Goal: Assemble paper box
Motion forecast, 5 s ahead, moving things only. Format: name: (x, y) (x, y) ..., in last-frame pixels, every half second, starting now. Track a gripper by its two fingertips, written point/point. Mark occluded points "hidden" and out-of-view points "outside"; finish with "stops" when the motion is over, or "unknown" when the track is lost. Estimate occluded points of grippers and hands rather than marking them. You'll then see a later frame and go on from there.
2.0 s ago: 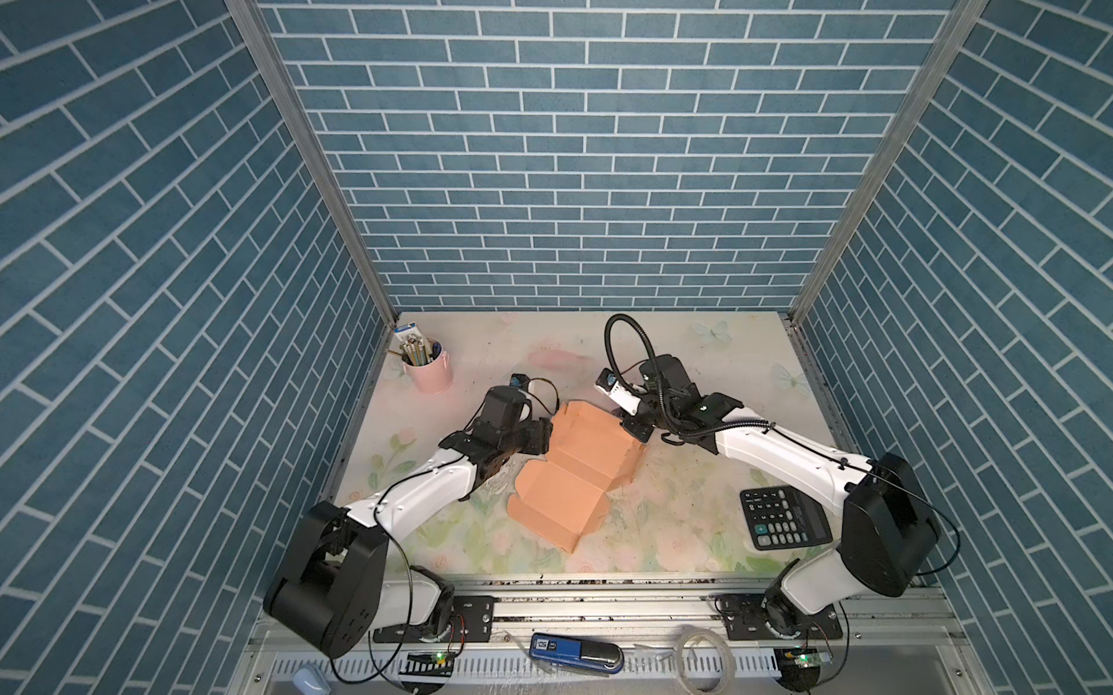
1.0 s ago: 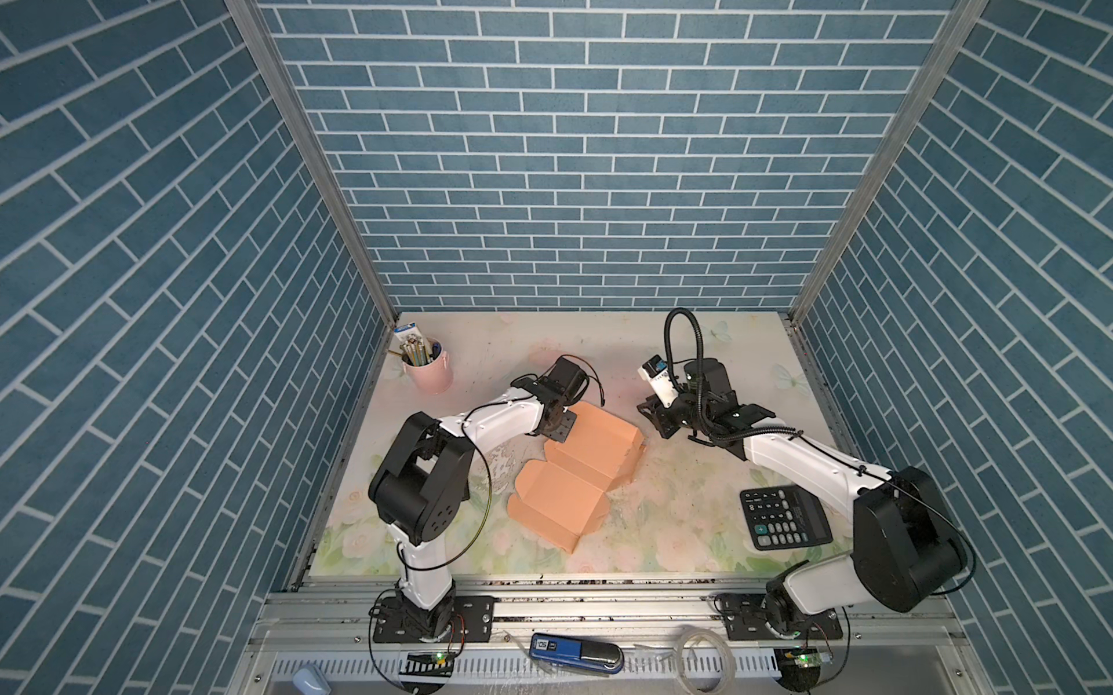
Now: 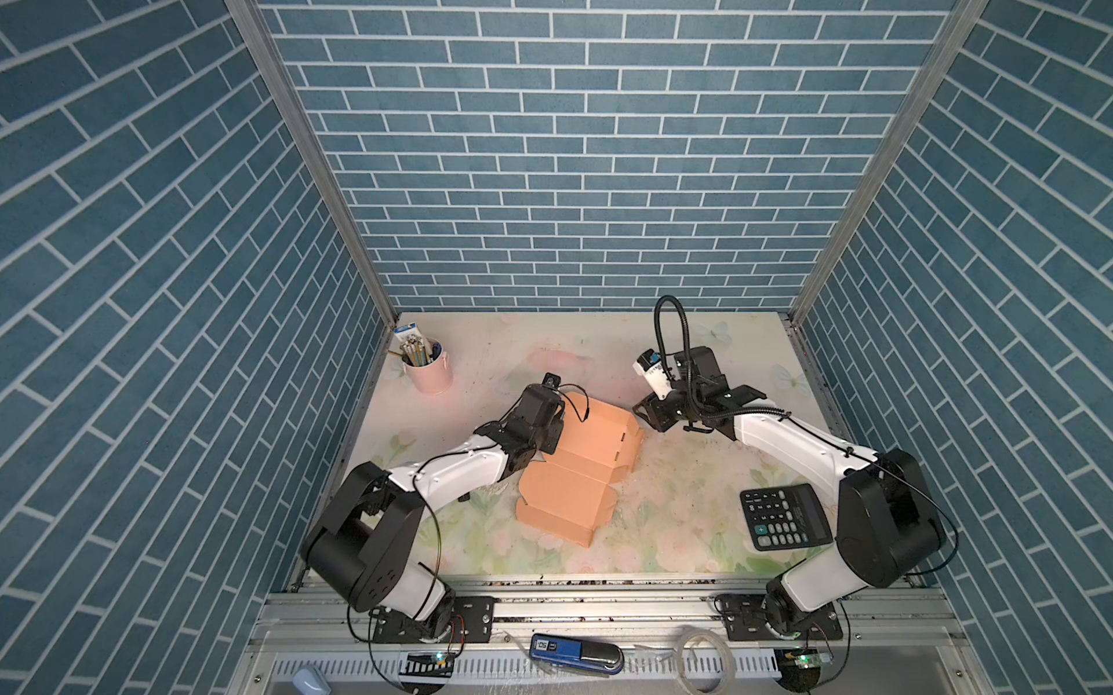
robot's left gripper: (545, 420)/(545, 420) (542, 421)/(543, 422) (545, 418)/(545, 418) (544, 422)/(544, 422) (544, 420)/(545, 420) (544, 421)/(544, 422) (543, 423)/(544, 423) (544, 423)/(544, 423) (526, 425)/(553, 431) (500, 425)/(528, 422) (496, 439)/(524, 434)
robot's right gripper: (635, 409)/(647, 401) (625, 403)/(637, 392) (615, 409)/(623, 397) (615, 405)/(620, 396) (610, 404)/(617, 392) (608, 409)/(613, 400) (609, 409)/(612, 403) (610, 411)/(610, 410) (616, 396)/(617, 396) (617, 400)/(617, 399) (605, 407)/(605, 407)

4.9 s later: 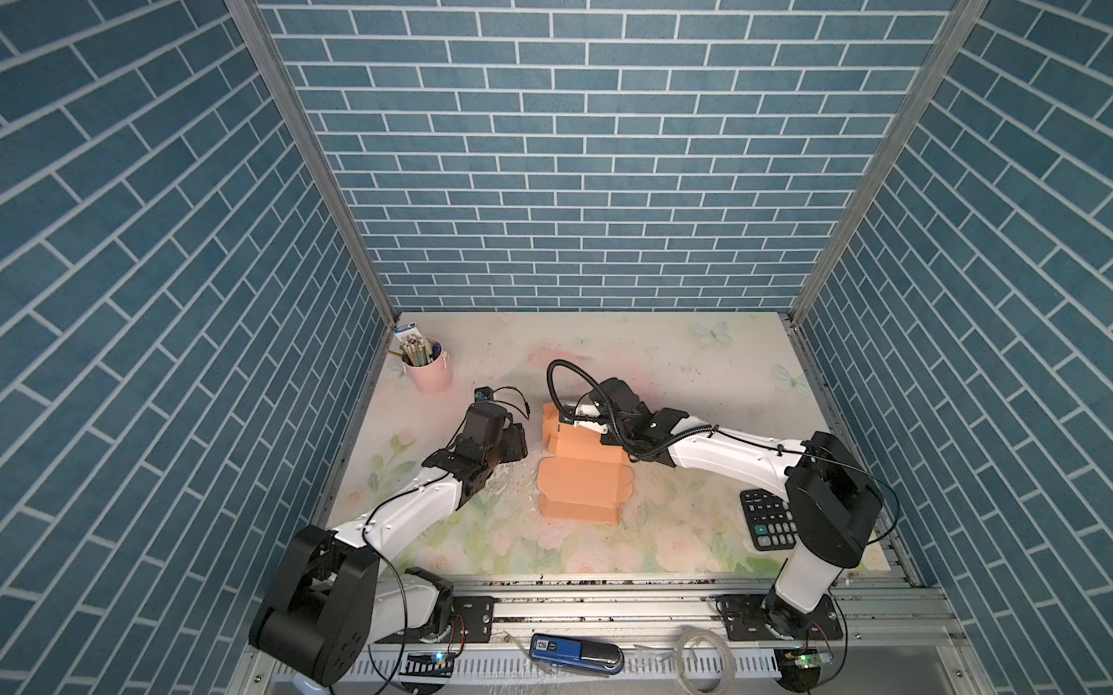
robot's left gripper: (495, 437)/(523, 432) (503, 441)/(530, 437) (513, 443)/(537, 440) (530, 439)/(553, 440) (537, 441)/(559, 444) (543, 443)/(564, 448) (546, 440)/(564, 445) (547, 436)/(562, 440) (542, 433)/(565, 440) (544, 433)/(565, 440) (547, 436)/(573, 446)

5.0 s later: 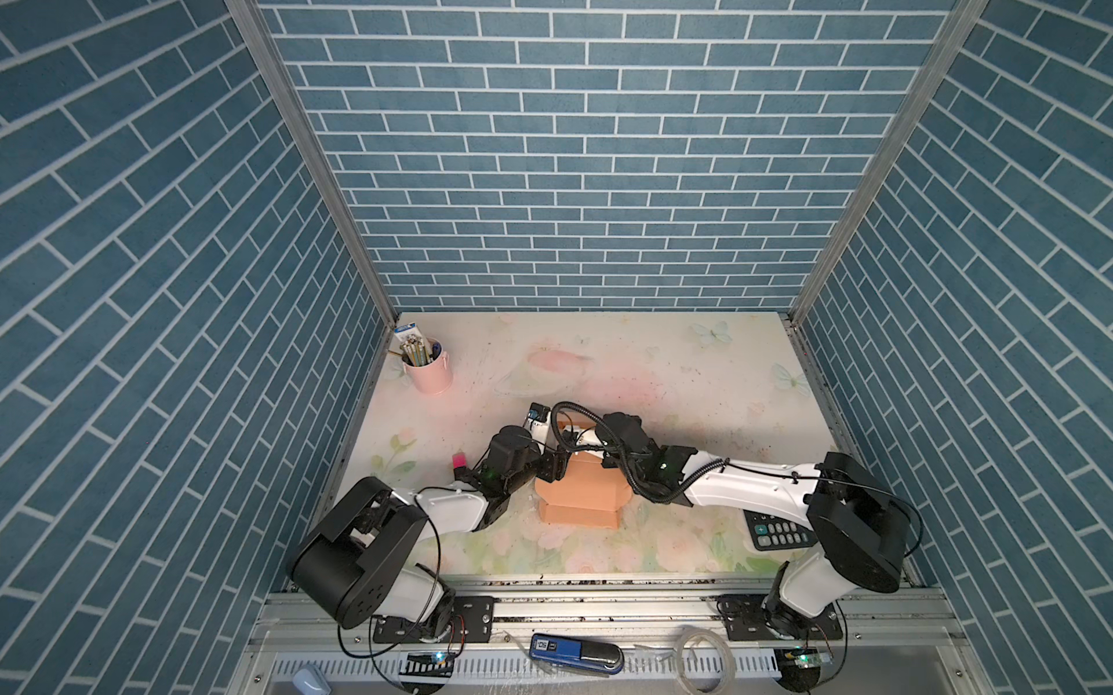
robot's left gripper: (547, 436)/(573, 446) (554, 432)/(571, 439) (557, 427)/(567, 431) (558, 430)/(562, 432) (558, 425)/(560, 426) (550, 431)/(552, 432) (540, 435)/(543, 435) stops
robot's right gripper: (605, 421)/(605, 421) (605, 422)/(605, 421) (604, 423)/(604, 423) (605, 422)/(605, 422) (598, 424)/(604, 407) (635, 406)/(651, 393) (642, 439)/(657, 430) (639, 429)/(652, 423) (630, 422)/(640, 419) (618, 426)/(627, 421) (605, 436)/(612, 430)

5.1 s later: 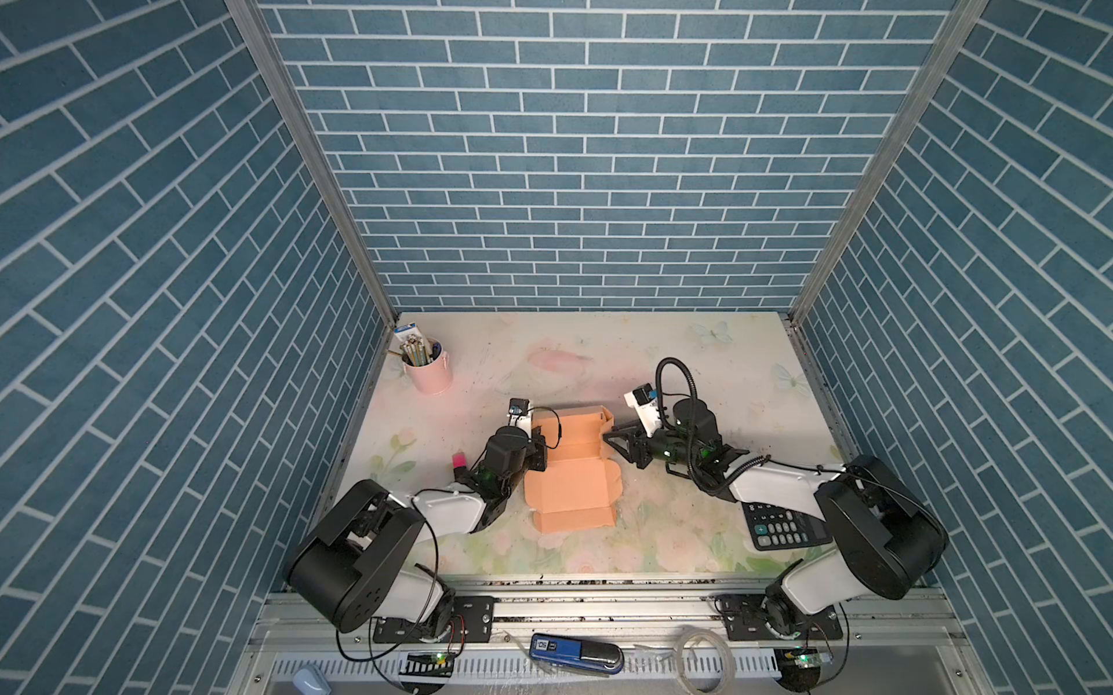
robot's right gripper: (604, 437)/(611, 431) (590, 439)/(597, 432) (610, 429)/(618, 421) (632, 435)/(641, 428) (613, 427)/(621, 420) (604, 432)/(613, 423) (597, 430)/(607, 421) (607, 418)/(609, 417) (613, 415)/(614, 414) stops

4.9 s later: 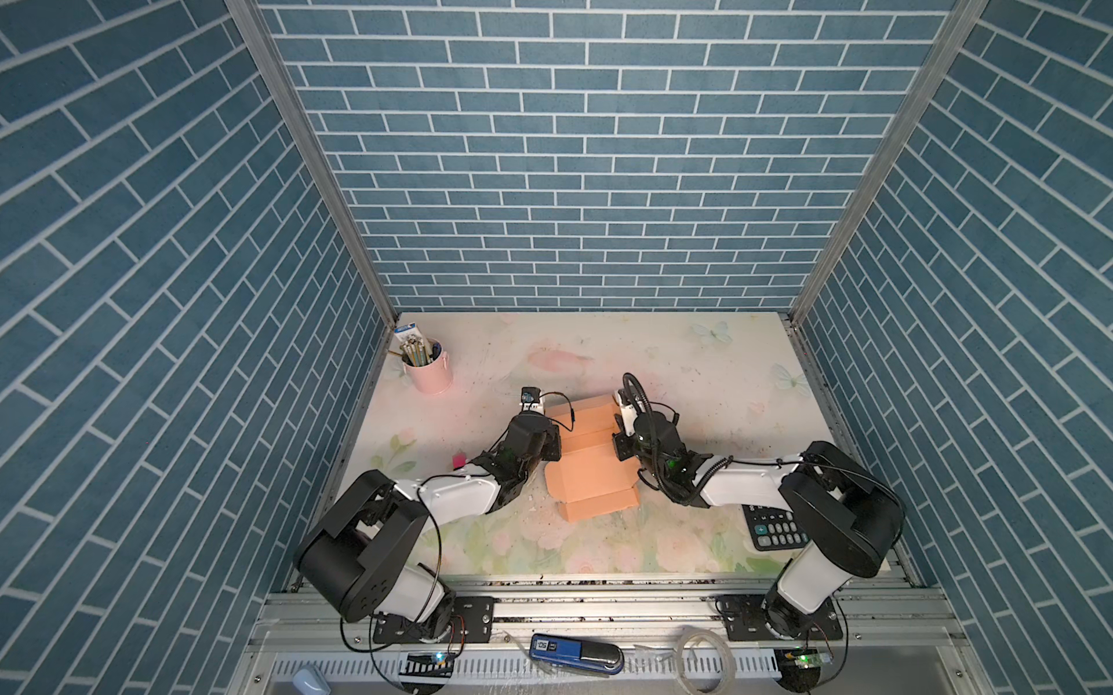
robot's right gripper: (616, 416)/(618, 415) (624, 413)/(625, 413) (622, 422)/(630, 420) (624, 430)/(635, 425) (623, 432)/(631, 428) (620, 433)/(629, 429) (622, 424)/(623, 424) (621, 420)/(622, 419) (620, 423)/(622, 422) (628, 431)/(647, 427) (626, 435)/(642, 429)

